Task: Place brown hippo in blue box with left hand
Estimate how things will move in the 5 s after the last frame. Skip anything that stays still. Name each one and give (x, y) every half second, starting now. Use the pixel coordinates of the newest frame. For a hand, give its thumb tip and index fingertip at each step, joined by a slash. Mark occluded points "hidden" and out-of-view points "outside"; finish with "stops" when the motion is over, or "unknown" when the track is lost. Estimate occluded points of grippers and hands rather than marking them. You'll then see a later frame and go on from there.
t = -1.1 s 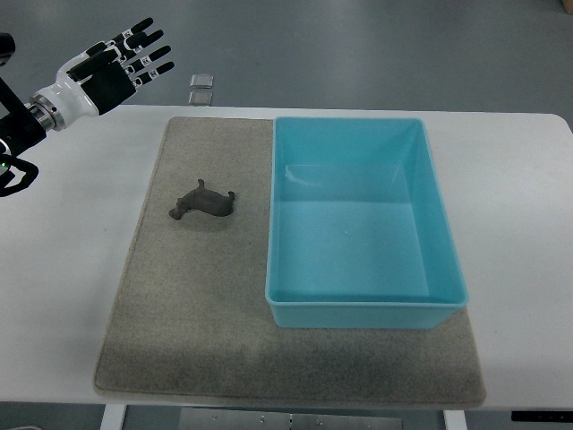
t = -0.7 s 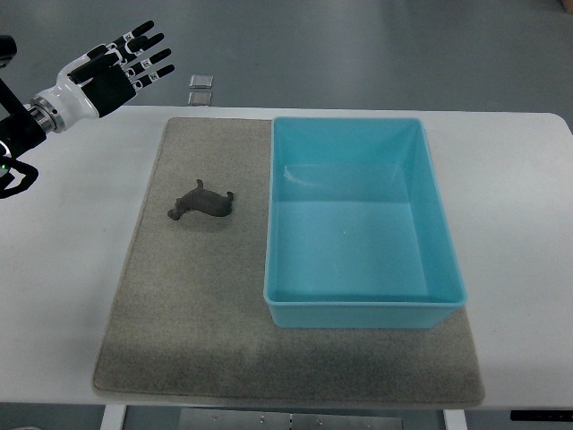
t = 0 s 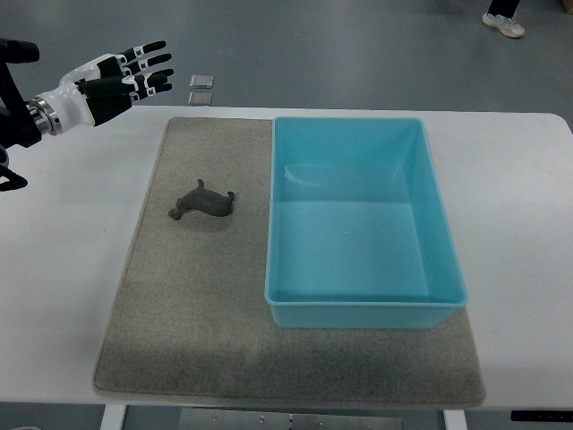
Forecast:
brown toy hippo: (205, 202) (205, 202) (205, 202) (205, 202) (205, 202) (205, 203) (204, 199) (198, 175) (189, 140) (248, 127) (298, 138)
black and white robot hand: (167, 79)/(165, 43) (166, 111)/(173, 53) (176, 154)/(198, 88) (183, 184)/(213, 122) (190, 214)/(228, 156) (196, 221)/(229, 180) (199, 209)/(221, 189) (193, 186)/(216, 166) (186, 152)/(208, 133) (243, 139)/(269, 119) (290, 148)/(324, 122)

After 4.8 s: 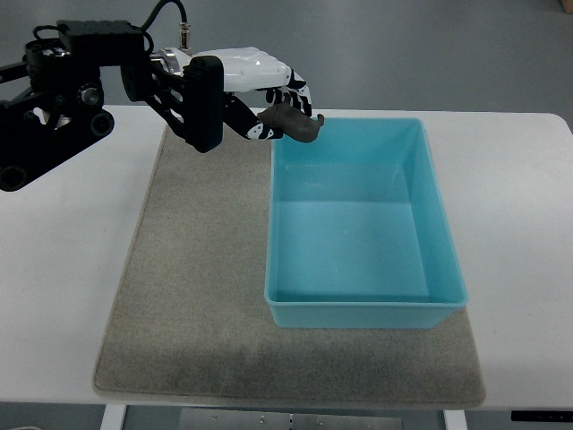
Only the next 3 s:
brown toy hippo: (289, 123) (311, 162) (334, 201) (338, 208) stops
black and white robot hand: (282, 134)/(310, 115) (302, 170)/(346, 134) (322, 205)/(382, 153) (301, 153)/(340, 94) (272, 81)/(281, 17) (222, 56)/(226, 11) (167, 41)/(173, 21)

